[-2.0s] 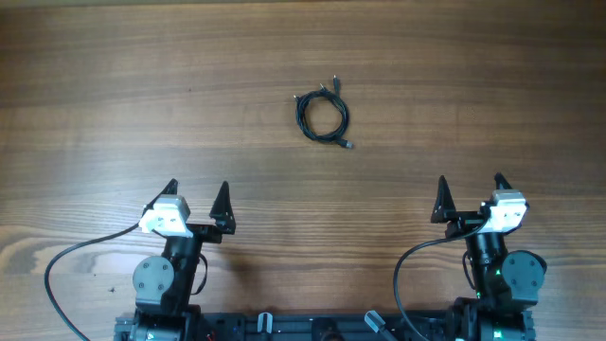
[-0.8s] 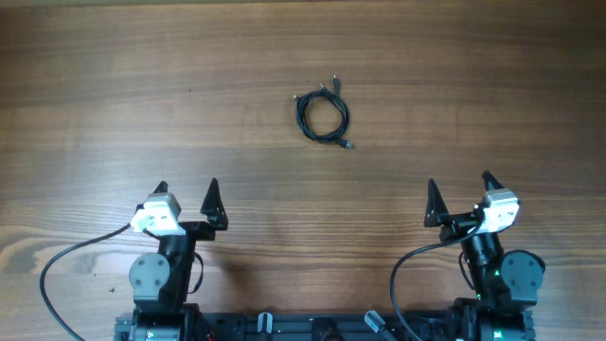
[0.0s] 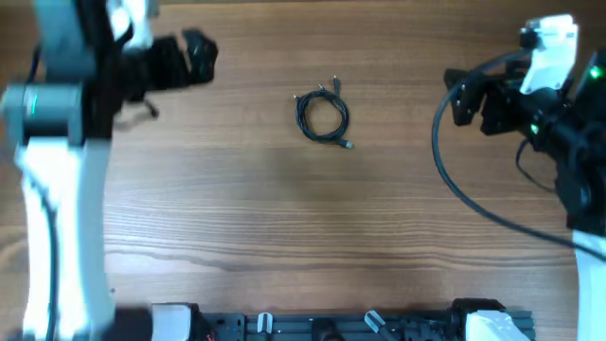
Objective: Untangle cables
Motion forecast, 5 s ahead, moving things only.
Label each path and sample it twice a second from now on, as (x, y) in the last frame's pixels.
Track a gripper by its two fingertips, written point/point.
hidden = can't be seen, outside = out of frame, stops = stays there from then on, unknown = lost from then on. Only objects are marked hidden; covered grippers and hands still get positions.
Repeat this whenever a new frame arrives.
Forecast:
black cable bundle: (323, 117) (322, 116) (319, 116) (316, 112) (310, 106) (293, 99) (263, 89) (270, 99) (288, 98) (277, 95) (261, 95)
thin black cable: (322, 114) (321, 114) (318, 114) (315, 110) (310, 105) (292, 103) (261, 98) (271, 108) (292, 114) (284, 111) (268, 113)
robot's left gripper: (161, 57)/(215, 49) (242, 80)/(282, 70) (277, 107)/(314, 99) (293, 115)/(293, 115) (310, 89)/(310, 89) (289, 62)/(289, 62) (253, 4)/(253, 4) (229, 7)/(229, 7) (236, 29)/(236, 29) (211, 19)/(211, 19) outside
robot's right gripper: (447, 73)/(505, 64) (423, 94)/(470, 94) (426, 104)/(475, 107) (426, 104)/(474, 109) (370, 97)/(410, 89) (314, 113)/(351, 96) (315, 113)/(356, 95) (382, 48)/(446, 42) (327, 76)/(373, 39) (301, 74)/(342, 45) (291, 60)/(330, 61)

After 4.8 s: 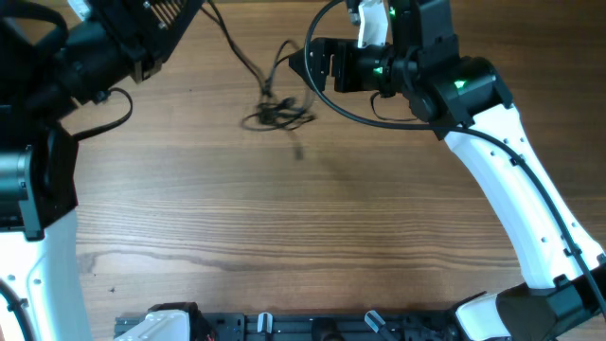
black cable bundle: (270, 93) (244, 99) (224, 100) (213, 95) (224, 84) (226, 94) (214, 107) (195, 106) (159, 87) (202, 102) (173, 115)
thin black cable: (278, 110) (248, 119) (224, 121) (211, 115) (223, 101) (229, 110) (218, 122) (198, 118) (161, 99) (208, 116) (173, 132)
robot's right gripper: (291, 61)/(332, 61) (282, 50)/(314, 80) (270, 45)/(296, 79) (264, 71)/(302, 40) (248, 82)/(280, 43) (265, 65)/(266, 65) (260, 79)/(297, 51) (235, 101)/(270, 71) (189, 118)/(221, 80) (182, 115)/(206, 84) (185, 109)/(206, 83)

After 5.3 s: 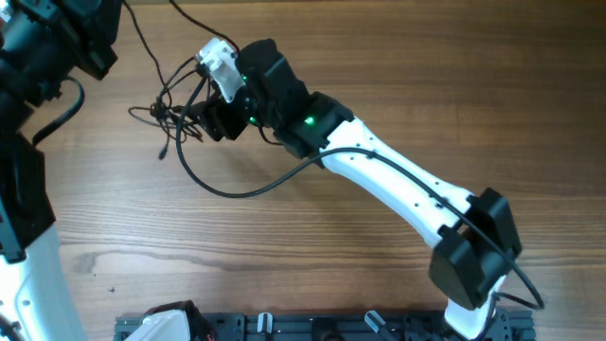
black cable bundle: (174, 102) (198, 118) (324, 78) (406, 76) (353, 113) (311, 160) (311, 160) (310, 152) (305, 110) (340, 89) (337, 93)
thin black cable: (175, 117) (204, 135) (337, 91) (414, 88) (376, 117) (351, 152) (355, 148) (350, 140) (338, 108) (365, 112) (365, 112)
robot's left gripper: outside outside (22, 11)/(22, 11) (3, 32)/(3, 32) (91, 17)/(100, 3) (104, 31)/outside (107, 42)/(149, 5) (108, 45)/(150, 8) (222, 55)/(251, 30) (291, 75)/(313, 59) (299, 69)/(316, 55)
robot's right gripper: (187, 112)/(212, 86) (204, 102)/(204, 101) (365, 55)/(365, 55) (523, 27)/(523, 27) (362, 61)/(406, 53) (313, 134)/(355, 150) (280, 158)/(321, 147) (305, 163)/(305, 163) (323, 87)/(323, 87) (366, 61)/(366, 60) (356, 66)/(356, 66)

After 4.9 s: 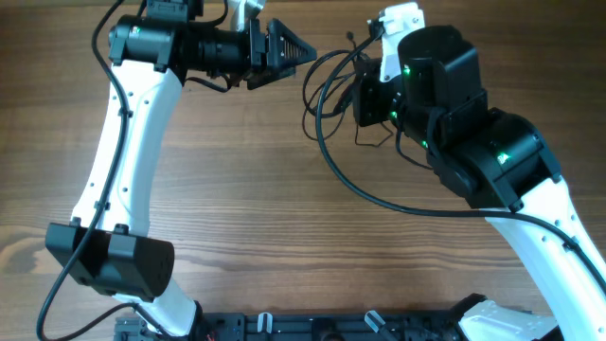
black cable bundle: (337, 92) (316, 95) (212, 88) (144, 111) (174, 111) (183, 113) (185, 119) (186, 119) (181, 122) stops
thin black cable: (365, 112) (372, 110) (419, 105) (497, 117) hidden (600, 127) (600, 124) (588, 119) (600, 142) (585, 145) (584, 150)
robot's left gripper: (296, 68)/(314, 54) (320, 71)/(320, 71) (166, 75)/(166, 75) (135, 76)/(135, 76) (163, 77)/(163, 77) (167, 84)/(167, 84) (168, 90)/(168, 90) (168, 89)/(168, 89) (165, 93)/(165, 93) stops
robot's right gripper: (358, 65)/(358, 65) (356, 68)/(356, 68) (436, 55)/(436, 55) (520, 55)/(521, 55) outside outside outside outside outside outside outside

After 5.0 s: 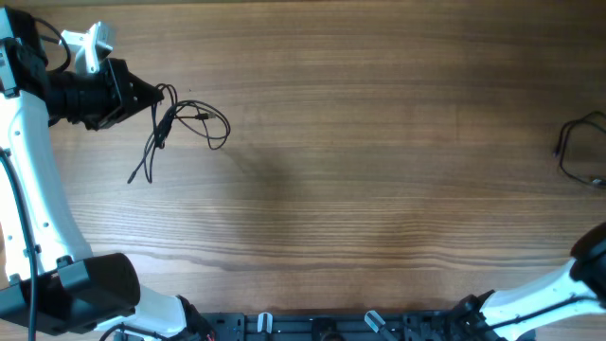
thin black cable: (584, 150) (584, 151) (584, 151) (584, 150) (584, 150) (584, 150) (580, 133) (572, 118) (569, 113) (564, 104) (535, 65)
robot's right gripper: outside outside outside outside outside (602, 212)/(602, 212) outside outside outside outside (566, 82)/(566, 82)

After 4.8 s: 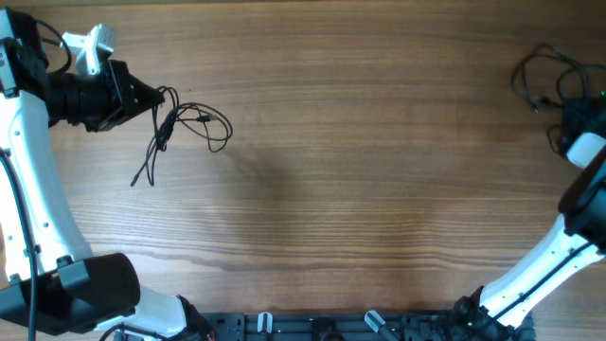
black cable bundle: (181, 128) (181, 126) (180, 124) (179, 121) (177, 114) (177, 114) (177, 114) (175, 114) (171, 112) (213, 112) (272, 112)
thin black cable: (548, 79) (515, 44) (507, 39) (498, 34) (502, 36) (507, 37) (526, 44) (584, 68) hidden hidden (593, 64)
robot's left gripper: (163, 98)/(163, 98) (163, 97)/(163, 97) (163, 97)/(163, 97) (161, 93)/(161, 93) (159, 87)/(159, 86) (158, 85)/(159, 85) (158, 85)/(159, 85) (157, 86)/(157, 86) (152, 84)/(152, 84) (200, 26)/(200, 26) (232, 33)/(281, 22)
robot's right gripper: (582, 109)/(582, 109) (544, 62)/(544, 62) (534, 51)/(534, 51) (521, 13)/(521, 13) outside (458, 22)/(458, 22) (498, 28)/(498, 28) (560, 43)/(560, 44) (547, 27)/(548, 27) (348, 41)/(349, 41) (307, 57)/(352, 41)

